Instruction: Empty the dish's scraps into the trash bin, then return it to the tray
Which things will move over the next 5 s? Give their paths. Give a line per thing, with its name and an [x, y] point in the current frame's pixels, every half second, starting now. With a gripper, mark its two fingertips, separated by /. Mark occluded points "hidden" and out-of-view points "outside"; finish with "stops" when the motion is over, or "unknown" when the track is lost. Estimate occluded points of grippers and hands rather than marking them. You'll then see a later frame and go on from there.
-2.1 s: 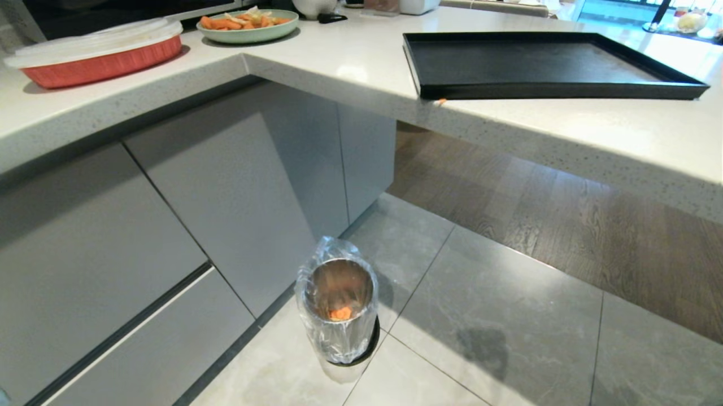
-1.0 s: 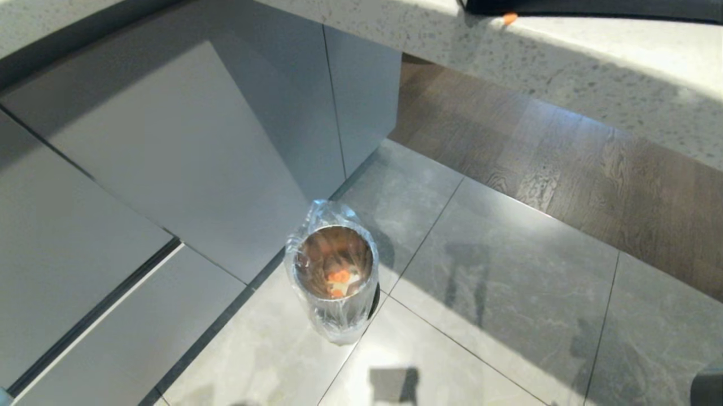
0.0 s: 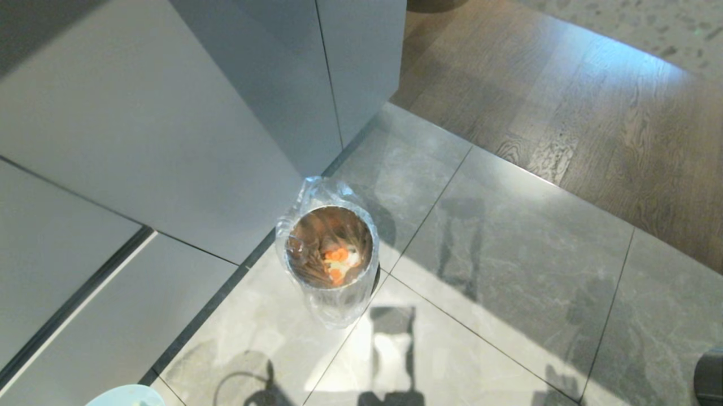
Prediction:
light blue bowl: [125, 400] [119, 398] [118, 395] [125, 388] [131, 374] [137, 353] [146, 328] [179, 290] [197, 265] [218, 245] [257, 249]
pale yellow food scraps: [141, 404] [138, 400] [140, 396] [145, 389] [147, 376] [152, 354] [160, 329] [187, 291] [201, 267] [221, 246] [261, 252]
robot's left gripper: outside outside outside [86, 393]/[88, 393] [99, 376]/[101, 377] [106, 340]/[108, 341] [123, 313]/[125, 313] [154, 272]/[155, 273] [168, 246]/[169, 247] [193, 221]/[195, 222] [241, 224]/[242, 225]

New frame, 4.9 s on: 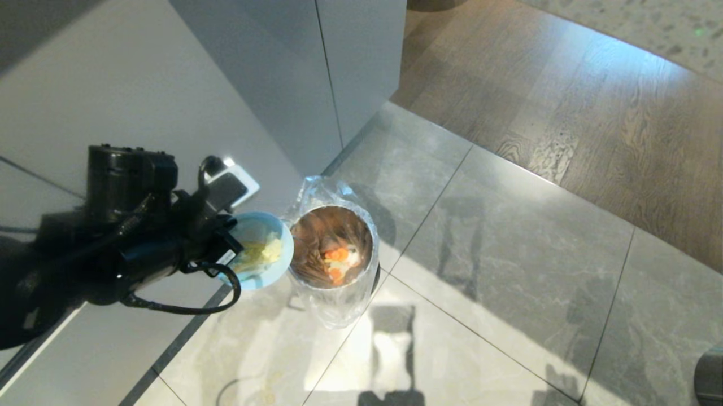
light blue bowl: [254, 249] [275, 248] [275, 241] [275, 233] [271, 225] [268, 214] [271, 201] [282, 195] [285, 197] [287, 193] [298, 195]
pale yellow food scraps: [258, 253] [278, 250] [278, 244] [276, 236] [272, 228] [269, 212] [271, 197] [285, 190] [289, 199] [292, 198] [304, 200]
robot's left gripper: [235, 223]/[236, 224] [258, 219]/[259, 221] [259, 213]/[260, 215] [259, 202]/[260, 204] [258, 196]/[259, 198] [254, 182]/[255, 184] [257, 169]/[258, 171] [271, 161]/[272, 163] [281, 164]/[281, 166] [292, 169]/[292, 171] [309, 165]/[309, 166]

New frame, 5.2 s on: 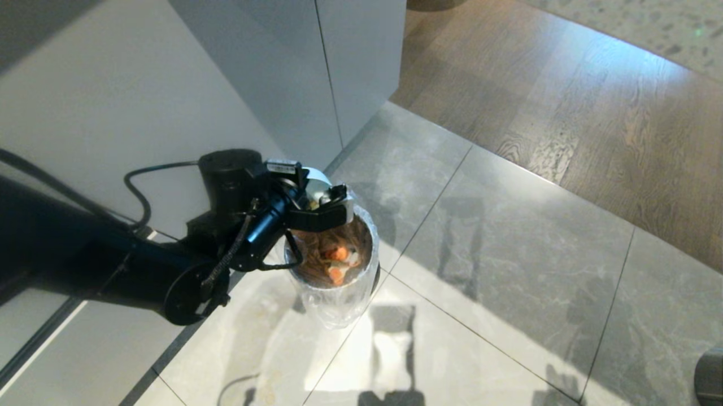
light blue bowl: [303, 197] [306, 188] [316, 194] [311, 177] [311, 171] [314, 176] [316, 160] [321, 135] [319, 127] [308, 144] [283, 178]
pale yellow food scraps: [310, 202] [315, 199] [323, 204] [310, 192] [305, 183] [309, 193] [317, 203] [336, 244] [341, 257] stops
robot's left gripper: [311, 175]/[311, 176] [309, 169]/[309, 171] [322, 180]/[322, 181] [328, 162]/[328, 163] [338, 164]/[337, 165] [341, 167]/[340, 168] [340, 148]/[339, 149] [358, 128]/[356, 129] [362, 113]/[361, 115] [340, 136]/[339, 137] [301, 164]/[300, 166]

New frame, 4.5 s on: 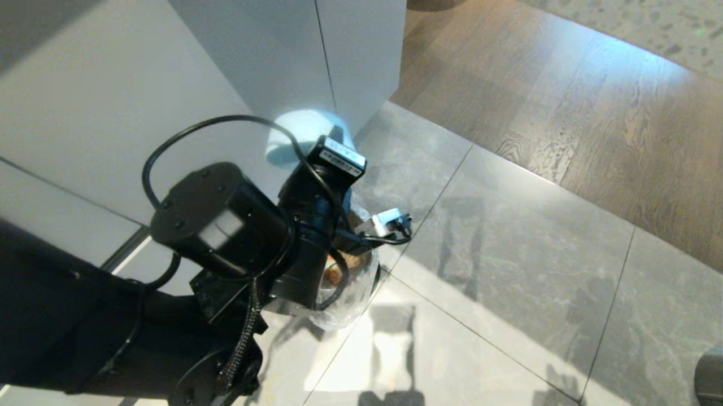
light blue bowl: [310, 142] [284, 176] [259, 210] [237, 241] [223, 259] [202, 300] [170, 342] [150, 376] [141, 390] [129, 393] [133, 399]
robot's left gripper: [342, 133]/[341, 135] [303, 162]/[303, 163] [265, 198]/[265, 200] [226, 215]/[227, 217] [202, 227]/[203, 229] [184, 267]/[186, 268] [127, 316]/[130, 317] [119, 360]/[122, 361] outside outside outside

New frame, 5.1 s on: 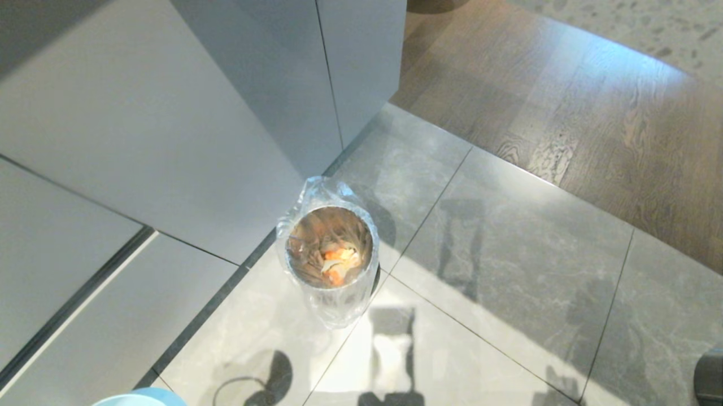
light blue bowl: [138, 401] [118, 400] [101, 398] stops

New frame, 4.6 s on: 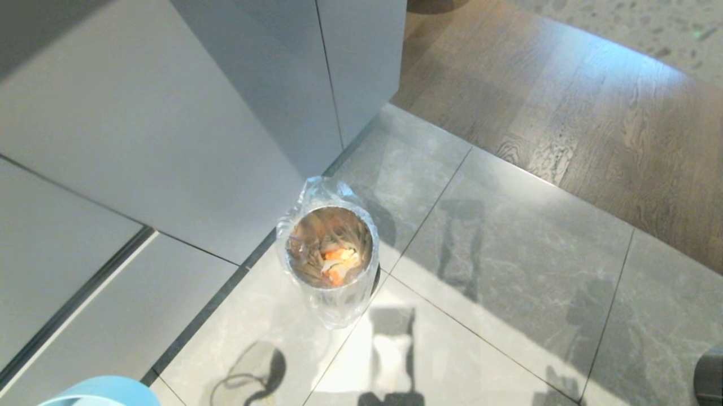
pale yellow food scraps: [341, 257] [342, 271] [342, 285] [343, 299] [343, 312] [342, 325] [342, 329] [341, 330] [317, 337] [256, 358] [216, 376]

